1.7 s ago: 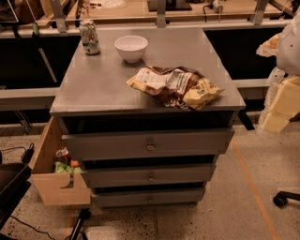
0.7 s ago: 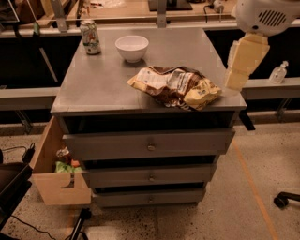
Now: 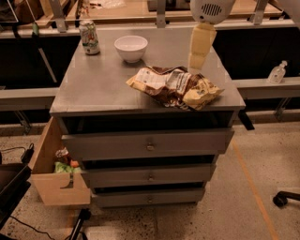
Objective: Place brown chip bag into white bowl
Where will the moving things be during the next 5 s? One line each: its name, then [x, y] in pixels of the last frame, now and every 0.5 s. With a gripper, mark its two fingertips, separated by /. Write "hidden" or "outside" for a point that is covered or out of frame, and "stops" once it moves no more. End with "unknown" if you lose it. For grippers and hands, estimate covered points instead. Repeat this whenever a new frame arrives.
robot gripper with yellow fingers: [194, 73]/[198, 15] [190, 79]/[195, 24] [184, 84]/[190, 35] [176, 89]/[185, 47] [169, 94]/[180, 59] [167, 97]/[177, 70] [166, 96]/[174, 78] [167, 92]/[171, 85] stops

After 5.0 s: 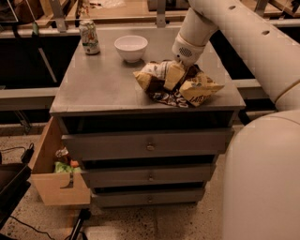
brown chip bag: [177, 84] [177, 84] [177, 84] [177, 84] [177, 79] [180, 66] [184, 44] [185, 26] [177, 18] [169, 13] [165, 12]
robot gripper with yellow fingers: [167, 91]/[171, 85] [167, 91]/[171, 85] [167, 91]/[171, 85] [167, 91]/[171, 85] [168, 86]/[172, 79] [172, 72]/[175, 66] [175, 51]/[178, 44] [175, 32]/[178, 26] [168, 24]/[171, 18] [160, 19]/[164, 14] [156, 17]/[159, 12]

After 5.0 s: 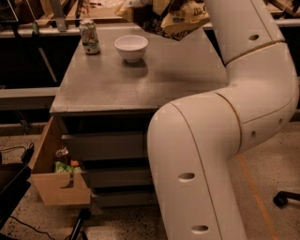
brown chip bag: [165, 12] [159, 11] [153, 10] [147, 16] [142, 19] [139, 21] [136, 23] [135, 22] [133, 20] [131, 19] [129, 20]
robot gripper with yellow fingers: [156, 17]/[159, 12] [150, 17]/[154, 11] [145, 16]/[148, 11] [139, 21]/[142, 16] [136, 24]/[139, 19] [134, 26]/[137, 21] [134, 28]/[136, 23] [133, 27]/[136, 22] [131, 25]/[133, 21] [129, 25]/[131, 20] [127, 25]/[130, 21]

